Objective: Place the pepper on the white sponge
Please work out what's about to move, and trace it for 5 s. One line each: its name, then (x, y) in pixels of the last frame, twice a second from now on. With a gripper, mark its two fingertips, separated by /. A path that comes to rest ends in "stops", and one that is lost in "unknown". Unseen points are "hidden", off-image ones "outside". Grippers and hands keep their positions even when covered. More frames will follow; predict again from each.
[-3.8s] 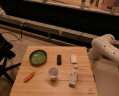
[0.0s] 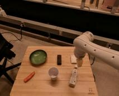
robot's right gripper: (79, 66)/(75, 53) (76, 65)/(72, 52) (72, 63)/(65, 51) (59, 60)/(49, 51) (47, 61)/(34, 54) (46, 63)/(33, 56) (43, 65)/(30, 58) (42, 66)/(30, 60) (39, 69)/(27, 63) (39, 70)/(28, 64) (38, 71)/(26, 65)

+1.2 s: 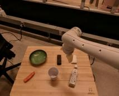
robot's right gripper: (67, 61)/(59, 50) (54, 60)/(43, 52) (44, 63)/(31, 56) (47, 63)/(34, 56) (41, 66)/(29, 59) (41, 68)/(29, 61) (40, 69)/(28, 63) (38, 70)/(27, 64) (38, 71)/(27, 65) (37, 72)/(26, 67) (37, 73)/(26, 68)

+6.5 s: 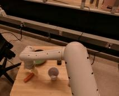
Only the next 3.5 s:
orange-red pepper: (29, 77) (30, 76) (30, 75) (31, 73) (31, 72) (32, 71) (32, 70) (33, 69)
robot's right gripper: (36, 75)/(26, 70) (36, 78)/(26, 72) (33, 78)/(28, 75) (31, 77)/(30, 76) (34, 78)/(28, 75) (33, 74)/(32, 73) (33, 71)/(33, 71) (35, 68)/(34, 68)

